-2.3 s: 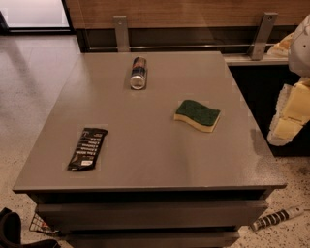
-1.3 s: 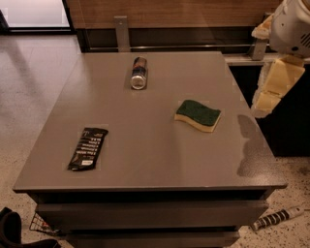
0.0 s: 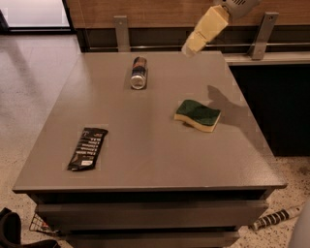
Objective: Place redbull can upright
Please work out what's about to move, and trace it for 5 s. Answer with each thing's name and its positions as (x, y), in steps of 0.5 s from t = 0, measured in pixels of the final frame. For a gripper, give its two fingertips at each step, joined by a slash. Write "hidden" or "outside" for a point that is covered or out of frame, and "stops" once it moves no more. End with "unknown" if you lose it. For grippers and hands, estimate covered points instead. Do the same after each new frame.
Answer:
robot gripper with yellow fingers: (186, 53)/(220, 7) (161, 46)/(207, 19) (134, 39)/(188, 24) (124, 39)/(182, 26) (120, 41)/(179, 30) (117, 45)/(180, 35) (117, 51)/(180, 41) (117, 56)/(179, 46) (117, 59)/(178, 51) (119, 63)/(177, 57) (120, 66)/(173, 62)

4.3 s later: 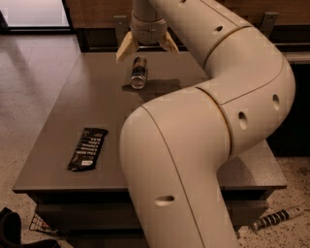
Red Bull can: (139, 73) (139, 73) (139, 73) (139, 73) (139, 73) (139, 73) (139, 73) (138, 73) (137, 73) (137, 69) (141, 58)
robot gripper with yellow fingers: (118, 62)/(178, 55) (119, 65)/(174, 60) (117, 68)/(170, 65) (114, 70)/(167, 69) (114, 73)/(167, 72) (116, 77)/(167, 76) (120, 80)/(164, 79) (122, 80)/(159, 79) (126, 80)/(146, 79) (127, 76)/(146, 75) (131, 66)/(150, 64)

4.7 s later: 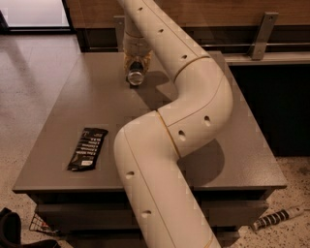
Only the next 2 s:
Red Bull can: (137, 68) (143, 54) (149, 40) (154, 29) (155, 26)
robot gripper with yellow fingers: (127, 75)/(146, 73) (133, 61)/(152, 60) (138, 48)/(158, 46) (143, 38)/(163, 35) (146, 35)/(167, 30)

